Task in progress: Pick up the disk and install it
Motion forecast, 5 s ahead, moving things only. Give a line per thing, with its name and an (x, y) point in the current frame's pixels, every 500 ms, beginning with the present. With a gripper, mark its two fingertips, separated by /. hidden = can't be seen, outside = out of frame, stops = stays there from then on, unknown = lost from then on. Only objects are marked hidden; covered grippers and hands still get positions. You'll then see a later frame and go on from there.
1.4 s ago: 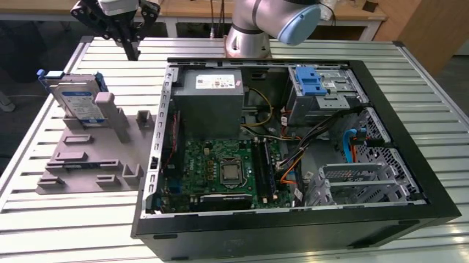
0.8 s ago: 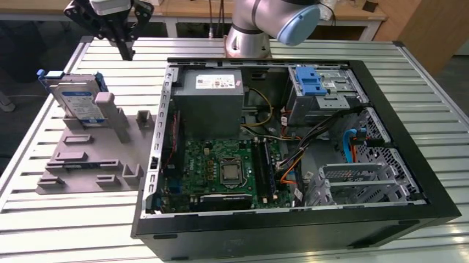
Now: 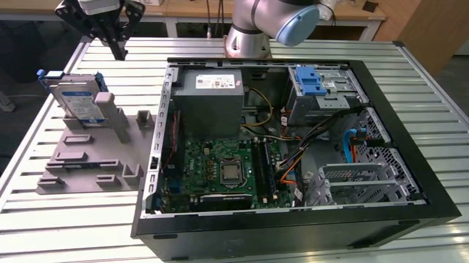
gripper: (124, 59)/(123, 59) (119, 59)/(119, 59) (115, 59)/(114, 59) (111, 59)/(111, 59) (109, 59)/(109, 59) (105, 59)/(105, 59) (101, 60)/(101, 60) (97, 61)/(97, 61) (95, 62)/(95, 62) stops

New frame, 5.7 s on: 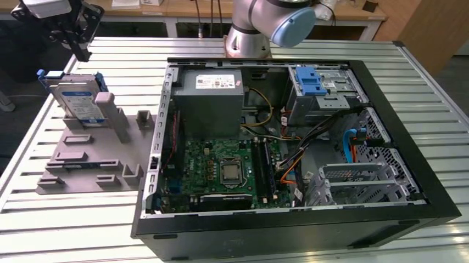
gripper: (87, 60)/(87, 60) (83, 60)/(82, 60) (79, 61)/(79, 61) (76, 61)/(75, 61) (73, 62)/(73, 62) (71, 64)/(70, 64) (68, 64)/(67, 64) (64, 65)/(63, 65) (61, 65)/(61, 65) (58, 65)/(58, 65) (48, 66)/(48, 66)

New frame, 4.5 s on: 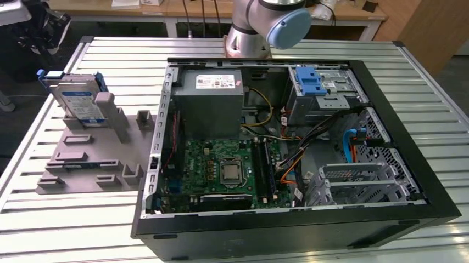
gripper: (58, 65)/(58, 65) (48, 66)/(48, 66) (45, 66)/(45, 66) (47, 66)/(47, 66) (48, 66)/(47, 66) stops

